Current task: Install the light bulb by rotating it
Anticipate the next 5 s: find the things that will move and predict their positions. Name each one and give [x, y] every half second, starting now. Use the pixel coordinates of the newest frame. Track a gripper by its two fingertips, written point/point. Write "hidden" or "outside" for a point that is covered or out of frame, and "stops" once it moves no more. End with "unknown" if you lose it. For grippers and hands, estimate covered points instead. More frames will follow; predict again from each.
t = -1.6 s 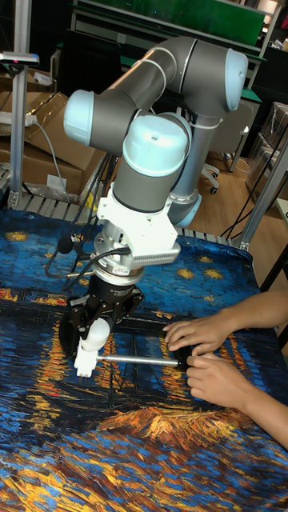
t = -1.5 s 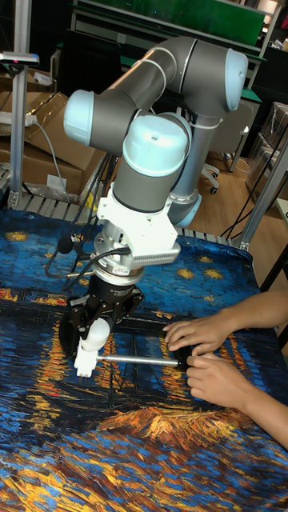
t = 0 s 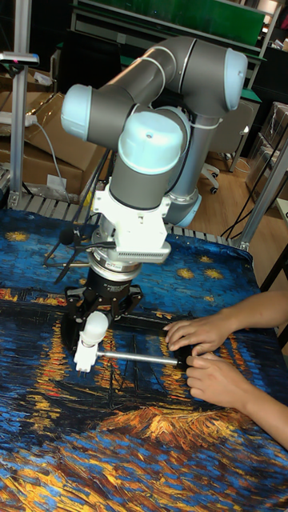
white light bulb: [94, 329] [94, 327] [93, 324] [93, 324] [92, 324] [92, 325] stops
black two-finger gripper: [81, 328]/[108, 326] [81, 326]/[108, 325] [80, 323]/[107, 324] [80, 322]/[107, 324] [79, 323]/[106, 325] [78, 323]/[106, 325] [77, 322]/[107, 325] [75, 322]/[107, 325] [71, 322]/[110, 323] [69, 322]/[112, 320] [76, 326]/[111, 315]

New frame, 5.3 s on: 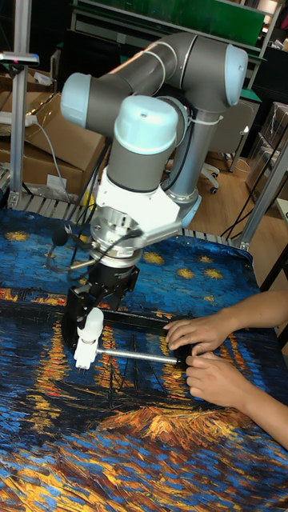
black two-finger gripper: [80, 328]/[111, 312] [82, 334]/[108, 314] [82, 334]/[107, 313] [82, 334]/[106, 313] [83, 333]/[104, 314] [84, 334]/[103, 316] [86, 334]/[101, 318] [87, 334]/[101, 320] [87, 334]/[102, 321] [86, 336]/[104, 323] [82, 335]/[106, 325]

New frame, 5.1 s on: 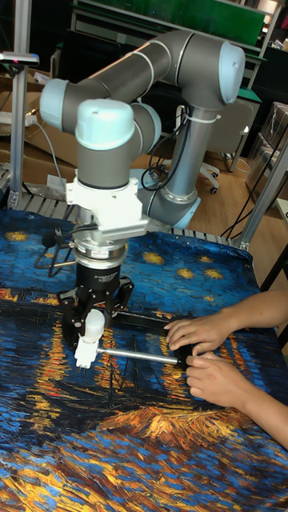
black two-finger gripper: [81, 335]/[107, 326] [79, 332]/[107, 322] [76, 329]/[107, 316] [75, 327]/[106, 313] [80, 331]/[103, 314] [84, 335]/[100, 316] [87, 336]/[99, 316] [87, 330]/[101, 314] [89, 329]/[102, 314] stops

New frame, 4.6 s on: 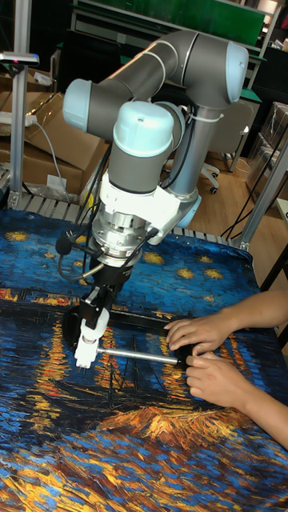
white light bulb: [95, 325] [95, 327] [95, 329] [94, 330] [94, 332] [94, 334] [93, 335] [92, 335] [91, 336] [93, 329] [96, 323]
white plug-in bulb socket: [86, 352] [86, 355] [86, 357] [86, 359] [85, 361] [85, 363] [85, 364] [84, 365] [84, 365] [86, 358] [88, 351]
black C-clamp with silver screw: [132, 338] [131, 339] [131, 340] [131, 341] [130, 342] [130, 343] [129, 344] [129, 344] [129, 345] [132, 341] [134, 338]
black two-finger gripper: [90, 328]/[103, 314] [89, 330]/[103, 317] [89, 332]/[104, 319] [88, 334]/[104, 322] [87, 336]/[105, 324] [86, 338]/[106, 327] [83, 337]/[108, 326] [80, 332]/[111, 322] [76, 328]/[115, 318] [86, 324]/[120, 310] [95, 321]/[125, 302]

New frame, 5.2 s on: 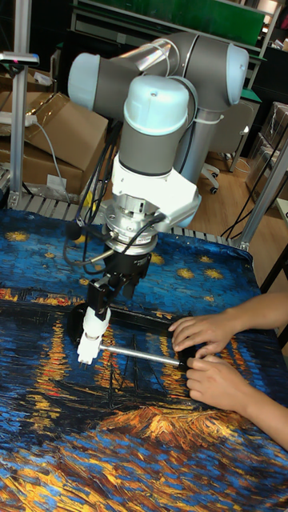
black two-finger gripper: [99, 319]/[127, 298] [99, 319]/[125, 297] [98, 318]/[122, 295] [97, 318]/[119, 293] [93, 316]/[115, 291] [92, 320]/[111, 295] [92, 325]/[107, 300] [92, 327]/[106, 303] [93, 328]/[105, 306] [93, 330]/[104, 308] [93, 330]/[103, 309]

